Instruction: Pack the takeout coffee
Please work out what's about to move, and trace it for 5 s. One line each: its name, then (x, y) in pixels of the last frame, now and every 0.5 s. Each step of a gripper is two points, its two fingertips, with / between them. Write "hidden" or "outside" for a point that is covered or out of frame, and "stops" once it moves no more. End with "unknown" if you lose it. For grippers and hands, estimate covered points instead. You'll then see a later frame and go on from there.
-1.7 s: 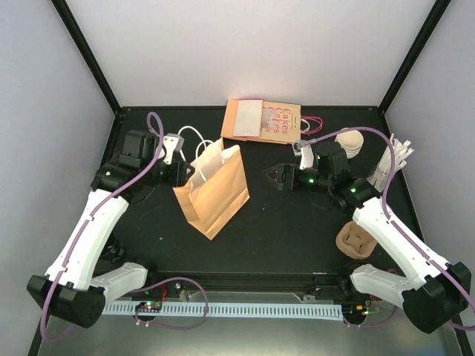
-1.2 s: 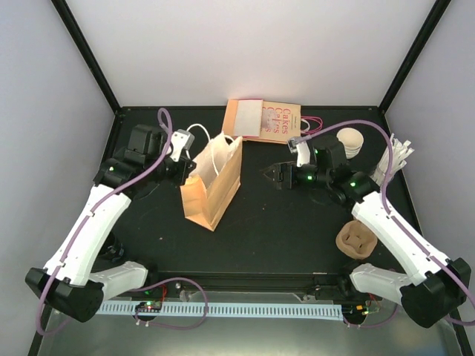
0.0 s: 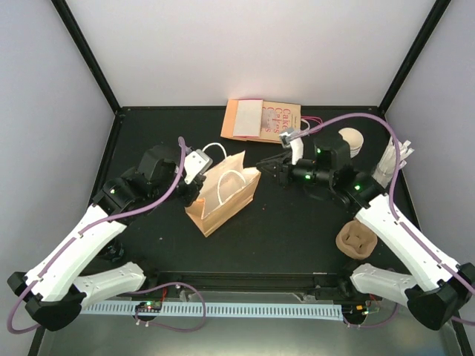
brown paper bag with white handles: (223, 193) (221, 192) (217, 189) (216, 186) (216, 185) (214, 180) (206, 165) (212, 172) (212, 173) (213, 176) (208, 177)
robot's left gripper: (204, 178)/(204, 178) (204, 178)/(204, 178) (201, 172)/(201, 172) (197, 170)/(197, 170) (204, 176)/(204, 177) (192, 168)/(192, 168) (180, 158)/(181, 158) (188, 163)/(189, 163) (190, 164)/(191, 164) (190, 163)/(191, 163) (184, 161)/(185, 161)
robot's right gripper: (257, 166)/(261, 163) (242, 184)/(243, 184) (248, 201)/(248, 201) (254, 207)/(254, 207) (249, 205)/(250, 205) (256, 211)/(257, 210) (255, 203)/(259, 201) (246, 175)/(258, 167) (217, 177)/(217, 176) (230, 217)/(230, 217) (236, 226)/(236, 226)

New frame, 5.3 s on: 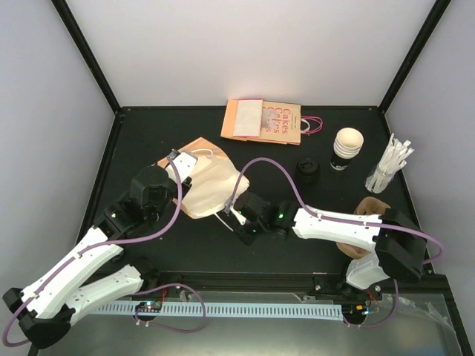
brown paper bag with white handles: (205, 177) (212, 183) stops
brown pulp cup carrier: (364, 228) (364, 228) (364, 228) (364, 228) (364, 228) (364, 228) (360, 224) (351, 220) (346, 218) (349, 220) (358, 225)
brown pulp cup carrier: (364, 228) (364, 228) (364, 228) (364, 228) (364, 228) (364, 228) (360, 225) (351, 220) (346, 219) (349, 220) (358, 225)
robot's left gripper: (182, 160)/(183, 161) (196, 167)/(197, 167) (202, 171)/(203, 172) (203, 171)/(204, 172) (202, 171)/(203, 172) (200, 170)/(201, 171) stops
robot's right gripper: (236, 228)/(236, 228) (237, 218)/(238, 217) (243, 212)/(259, 200) (257, 191)/(286, 181) (315, 189)/(343, 201) (348, 194)/(371, 213) (355, 203)/(363, 209) (323, 195)/(334, 199) (310, 192)/(325, 196) (337, 193)/(352, 202) (359, 205)/(372, 218)

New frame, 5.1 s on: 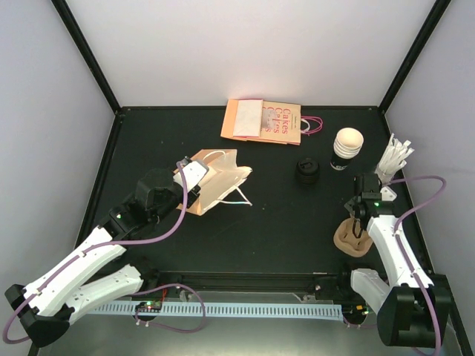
brown pulp cup carrier: (361, 226) (364, 227) (364, 226) (355, 222) (339, 211) (330, 203) stops
brown pulp cup carrier: (361, 227) (364, 227) (364, 227) (355, 223) (339, 212) (330, 204) stops
robot's right gripper: (357, 204)/(370, 217) (355, 199)/(369, 210) (354, 205)/(364, 212) (346, 199)/(351, 202) (317, 186)/(323, 187) (310, 180)/(327, 181) (311, 181)/(327, 182) (311, 189)/(319, 189) (314, 188)/(318, 188) (308, 185)/(322, 185) (306, 176)/(331, 177)

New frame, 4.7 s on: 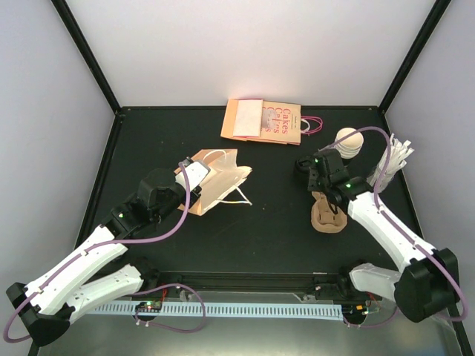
brown paper bag with white handles: (214, 182) (214, 182) (214, 182) (214, 182) (214, 182) (214, 182) (214, 182) (214, 182) (211, 180) (208, 178) (206, 177)
brown pulp cup carrier: (330, 203) (330, 203) (330, 203) (330, 203) (328, 204) (327, 205) (324, 205) (318, 203) (297, 207) (275, 212) (259, 215)
brown pulp cup carrier: (330, 204) (330, 204) (330, 204) (330, 204) (328, 205) (327, 205) (324, 205) (318, 204) stops
robot's left gripper: (199, 170)/(201, 172) (199, 170)/(200, 172) (198, 170)/(200, 172) (198, 170)/(200, 172) (198, 170)/(200, 172) (198, 170)/(200, 172) (198, 170)/(200, 172) (198, 170)/(200, 172) (198, 170)/(200, 171) (185, 164)/(187, 165) (184, 163)/(186, 164)
robot's right gripper: (311, 175)/(326, 176) (307, 180)/(326, 181) (310, 189)/(321, 189) (313, 188)/(319, 188) (315, 188)/(317, 188) (319, 185)/(320, 185) (323, 184)/(323, 184) (321, 178)/(321, 178) (301, 171)/(302, 171) (259, 195)/(271, 189) (257, 198)/(276, 188)

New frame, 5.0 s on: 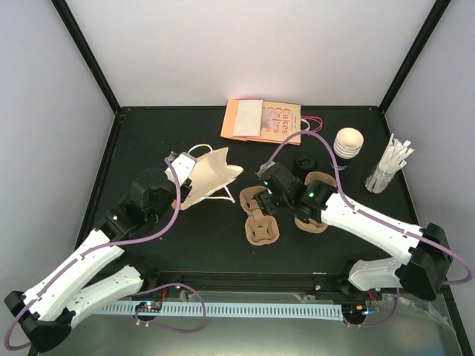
brown paper bag with white handles: (206, 177) (206, 177) (206, 177) (206, 177) (205, 177) (200, 175) (195, 176) (193, 177) (194, 177) (196, 188) (197, 196)
brown pulp cup carrier: (259, 215) (259, 215) (257, 216) (245, 217) (244, 217) (244, 217) (244, 217) (244, 217) (249, 210) (251, 192) (242, 188)
robot's left gripper: (184, 163)/(186, 164) (185, 164)/(187, 165) (185, 164)/(187, 165) (185, 164)/(187, 165) (185, 164)/(187, 165) (175, 161)/(177, 161) (167, 159)/(170, 160) (166, 159)/(169, 159) (168, 159)/(171, 160) (179, 161)/(182, 163) (192, 164)/(194, 166)
robot's right gripper: (258, 199)/(277, 189) (281, 217)/(287, 214) (281, 225)/(281, 225) (253, 234)/(254, 233) (239, 229)/(256, 210) (237, 228)/(250, 207) (241, 228)/(252, 211) (240, 221)/(246, 212) (245, 211)/(251, 203) (253, 193)/(261, 185) (244, 184)/(251, 175)

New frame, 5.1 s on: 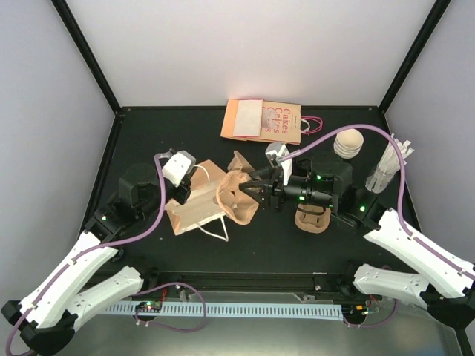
brown paper bag with white handles: (197, 198) (200, 197) (201, 198) (199, 198) (196, 200) (205, 182) (201, 189) (185, 213) stops
brown pulp cup carrier: (238, 188) (233, 212) (223, 210) (218, 207) (219, 202) (226, 200) (237, 193) (241, 196) (239, 202) (236, 208) (234, 210)
robot's left gripper: (193, 164)/(195, 166) (202, 165)/(202, 165) (206, 166)/(206, 166) (203, 167)/(203, 167) (203, 167)/(203, 167) (202, 169)/(202, 169) (202, 169)/(202, 169) (202, 169)/(202, 169) (201, 170)/(201, 170) (203, 171)/(203, 171) (207, 176)/(207, 176)
robot's right gripper: (240, 186)/(246, 177) (235, 207)/(236, 200) (223, 207)/(224, 202) (221, 204)/(225, 199) (221, 201)/(226, 195) (230, 199)/(236, 193) (243, 198)/(250, 191) (247, 201)/(254, 194) (246, 202)/(253, 195) (246, 208)/(251, 199) (237, 219)/(240, 210)

